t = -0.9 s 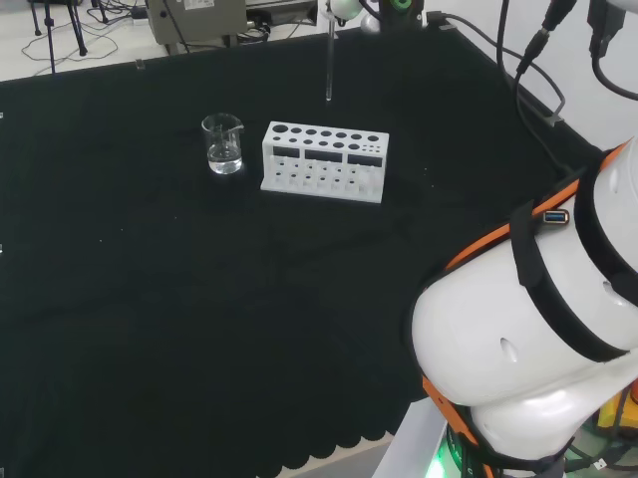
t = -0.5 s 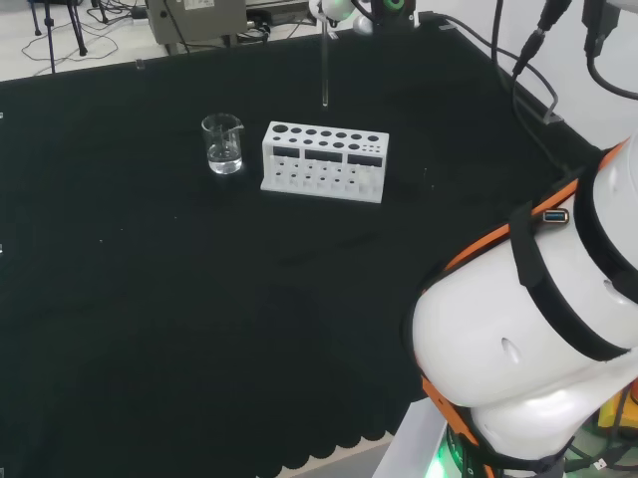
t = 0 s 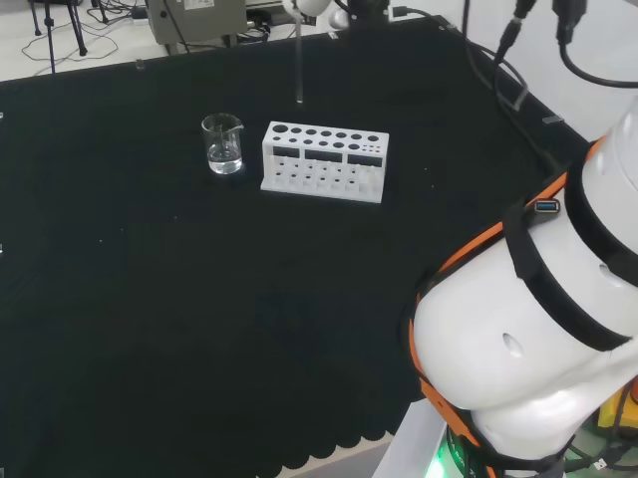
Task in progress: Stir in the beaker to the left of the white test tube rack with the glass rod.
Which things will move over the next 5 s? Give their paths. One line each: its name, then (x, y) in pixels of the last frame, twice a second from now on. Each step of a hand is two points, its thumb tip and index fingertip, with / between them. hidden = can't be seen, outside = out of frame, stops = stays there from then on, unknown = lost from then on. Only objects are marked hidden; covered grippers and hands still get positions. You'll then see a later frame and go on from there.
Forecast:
glass rod: (298, 45) (248, 36) (215, 44) (205, 61) (212, 73) (219, 86) (230, 91) (225, 96) (222, 100) (227, 100) (232, 100)
five-fingered robot hand: (300, 15)/(292, 8) (251, 6)/(242, 2) (218, 12)/(209, 7) (208, 27)/(199, 20) (214, 39)/(206, 33) (221, 50)/(212, 46) (234, 56)/(225, 52) (228, 63)/(219, 59) (224, 66)/(215, 62) (230, 66)/(221, 62) (236, 66)/(227, 62)

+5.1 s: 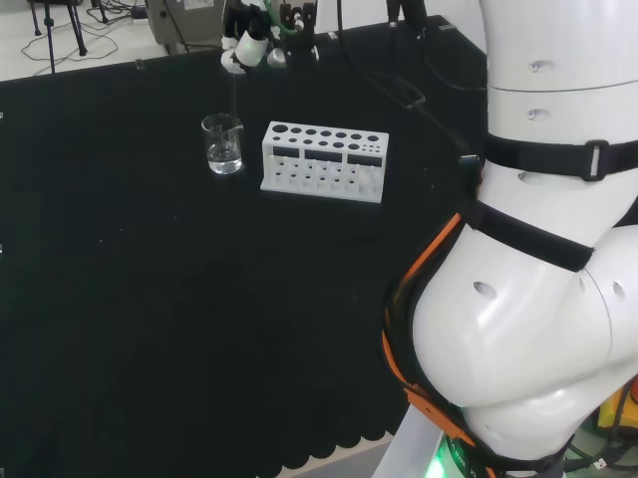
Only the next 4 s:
glass rod: (233, 100) (222, 100) (216, 94) (231, 91) (226, 97) (211, 102) (223, 99) (232, 101) (218, 102)
five-fingered robot hand: (237, 66)/(228, 62) (225, 66)/(216, 62) (218, 59)/(209, 55) (235, 56)/(226, 52) (229, 64)/(220, 60) (212, 69)/(203, 65) (223, 66)/(214, 62) (237, 69)/(228, 65) (217, 70)/(207, 66)

